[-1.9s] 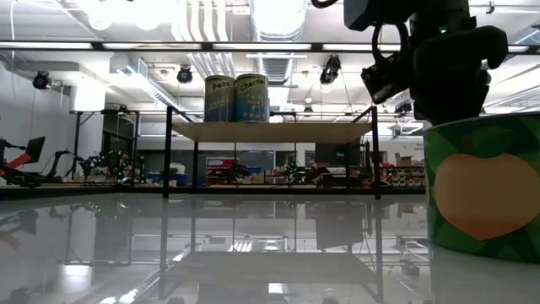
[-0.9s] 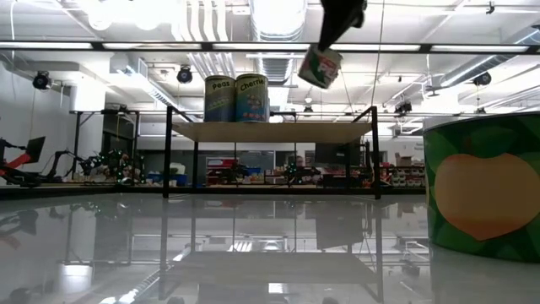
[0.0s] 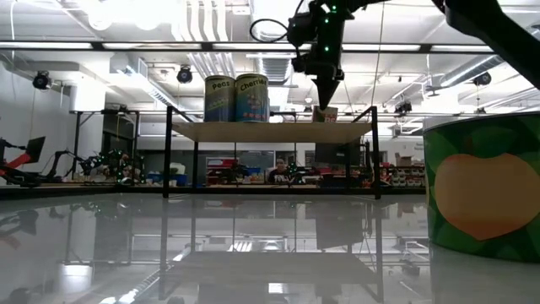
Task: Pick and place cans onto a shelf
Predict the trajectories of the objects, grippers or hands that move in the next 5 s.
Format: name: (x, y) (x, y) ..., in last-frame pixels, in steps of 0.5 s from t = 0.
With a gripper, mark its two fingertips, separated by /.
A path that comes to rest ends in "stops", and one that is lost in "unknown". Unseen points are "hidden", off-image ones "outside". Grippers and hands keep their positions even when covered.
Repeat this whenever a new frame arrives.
robot's left gripper: outside outside outside outside outside outside outside (172, 36)/(171, 34) (0, 104)/outside outside outside
robot's right gripper: (322, 108)/(322, 108) (322, 111)/(322, 111) (317, 110)/(318, 109) (324, 104)/(324, 104) (318, 118)/(318, 118) (316, 114)/(316, 114) (306, 76)/(306, 76) (286, 34)/(286, 34) (306, 40)/(306, 40) (318, 38)/(318, 38) (320, 40)/(320, 40)

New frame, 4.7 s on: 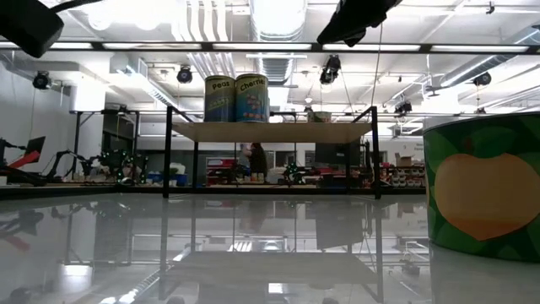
orange and white sauce can: hidden hidden hidden (81, 78) (212, 48) (315, 38) (304, 103) (316, 106) stops
robot's left gripper: outside outside outside outside outside (306, 36)/(306, 36) (292, 99)/(292, 99) (307, 93)/(304, 95) (307, 74)/(303, 75) outside outside
robot's right gripper: (318, 38)/(318, 38) (320, 40)/(320, 40) (322, 43)/(322, 43) (343, 27)/(343, 27) (362, 0)/(362, 0) outside outside outside (364, 14)/(364, 14) (348, 46)/(348, 46) (318, 67)/(318, 67)

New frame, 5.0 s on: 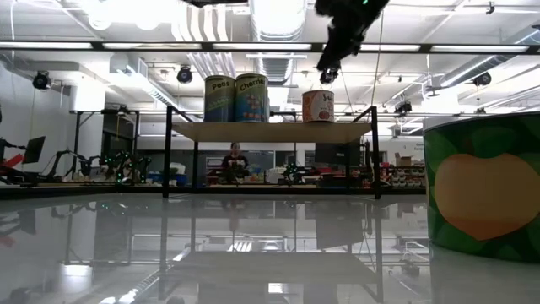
orange and white sauce can: (318, 106) (317, 107) (317, 112) (320, 114) stops
robot's left gripper: outside (239, 10)/(239, 10) (241, 17)/(241, 17) (240, 19)/(240, 19) (240, 20)/(240, 20) (240, 19)/(240, 19) (240, 19)/(240, 19) (239, 20)/(239, 20) (227, 43)/(227, 43) (233, 30)/(233, 30) (237, 17)/(237, 17)
robot's right gripper: (318, 67)/(318, 67) (307, 98)/(307, 98) (317, 103)/(317, 103) (316, 102)/(316, 102) (325, 107)/(325, 107) (322, 108)/(322, 108) (323, 104)/(323, 104) (326, 63)/(326, 63) (398, 46)/(398, 46) (473, 47)/(469, 49) outside/(531, 58)

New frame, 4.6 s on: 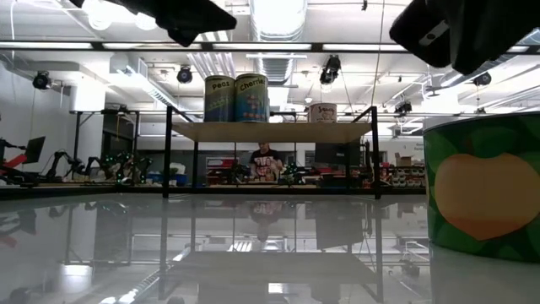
green peach can: (494, 187) (494, 187) (488, 179) (457, 139) (425, 106) (386, 102) (347, 97) (333, 103) (330, 109) stops
robot's left gripper: (235, 25)/(235, 25) (237, 17)/(237, 17) (237, 17)/(237, 17) (238, 16)/(238, 16) outside outside outside outside outside outside outside
robot's right gripper: (492, 41)/(478, 50) outside/(535, 72) outside outside (451, 45)/(451, 45) (356, 24)/(356, 24) (339, 68)/(339, 68) (331, 93)/(331, 93) (327, 96)/(327, 96) (326, 94)/(325, 95) (330, 65)/(329, 67)

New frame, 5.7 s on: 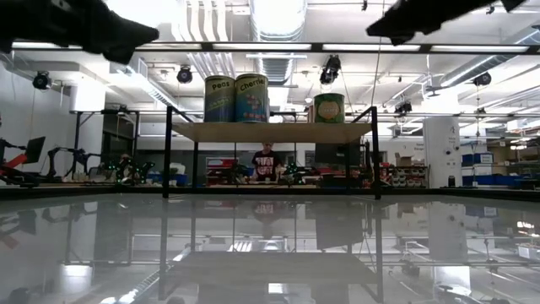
robot's left gripper: (158, 31)/(158, 31) (144, 39)/(144, 39) (136, 50)/(136, 50) (136, 55)/(135, 55) (134, 75)/(134, 75) stops
robot's right gripper: (366, 24)/(364, 25) (394, 34)/(393, 35) (424, 21)/(423, 22) (426, 37)/(425, 38) (422, 75)/(421, 75) stops

